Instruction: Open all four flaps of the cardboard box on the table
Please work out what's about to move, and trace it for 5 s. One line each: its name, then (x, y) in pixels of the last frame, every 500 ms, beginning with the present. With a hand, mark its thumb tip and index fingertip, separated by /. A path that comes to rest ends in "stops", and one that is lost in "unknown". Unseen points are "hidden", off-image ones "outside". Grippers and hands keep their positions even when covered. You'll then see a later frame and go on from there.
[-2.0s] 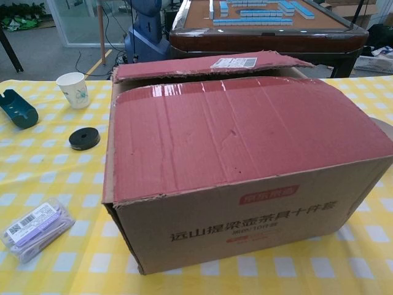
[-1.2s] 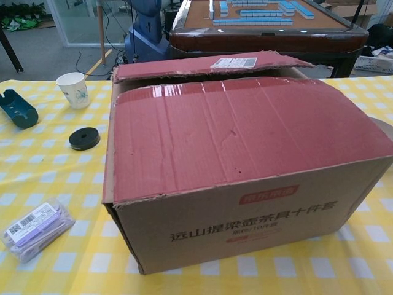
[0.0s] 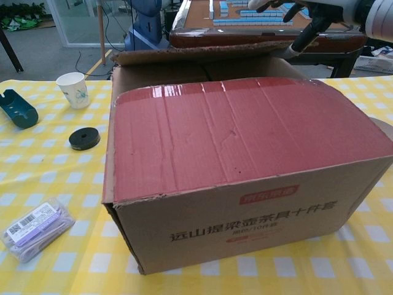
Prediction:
cardboard box with red flaps: (241, 156) (238, 146) (240, 155) (241, 157) (241, 157) (241, 157) (241, 157) (241, 146) (238, 136) (235, 135) (242, 161)
right robot hand: (272, 53)/(249, 7) (256, 1)/(241, 0) (262, 5)/(246, 0) (282, 3)/(261, 11) (338, 17)/(293, 58) (333, 44)/(294, 79) (337, 41)/(297, 73) (384, 3)/(328, 26) outside outside outside

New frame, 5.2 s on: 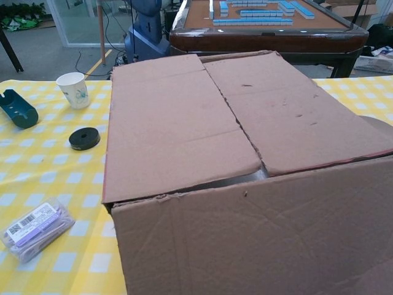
cardboard box with red flaps: (244, 171) (244, 171) (244, 171) (244, 171) (244, 171) (244, 171) (244, 171) (244, 171) (244, 170) (241, 167) (232, 167)
left robot hand: outside outside (44, 63)/(76, 65) (150, 56)/(186, 71) (229, 68)/(236, 91) (257, 88)/(246, 107) (258, 105)/(238, 113) (258, 100)/(234, 104) (252, 81)/(226, 83) (217, 30)/(191, 30) (163, 7)/(141, 14)

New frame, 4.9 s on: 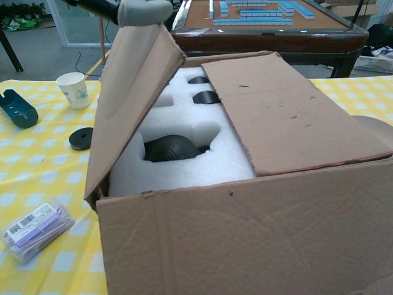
cardboard box with red flaps: (233, 167) (224, 168) (218, 166) (213, 166) (217, 169) (223, 172) (223, 172) (223, 172) (223, 172) (225, 172) (229, 171)
left robot hand: (172, 9)/(147, 14) (128, 0)/(119, 14) (103, 0)/(91, 4) outside (49, 0)/(35, 5) (36, 0)/(22, 5) outside outside outside outside outside
right robot hand: outside outside outside outside outside outside (349, 9)/(299, 40) (284, 38)/(240, 83) (237, 69)/(210, 114) (226, 81)/(209, 122) (241, 66)/(225, 108)

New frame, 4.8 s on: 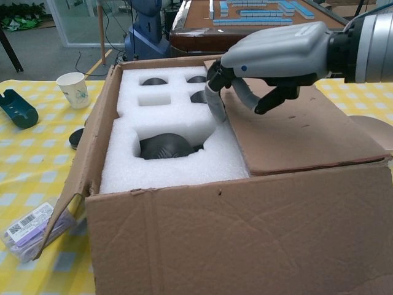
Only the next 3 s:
cardboard box with red flaps: (227, 172) (233, 170) (237, 168) (239, 165) (239, 167) (236, 171) (236, 171)
right robot hand: (236, 81)/(222, 121) (254, 41)/(232, 83) (286, 0)/(252, 32) outside outside outside outside

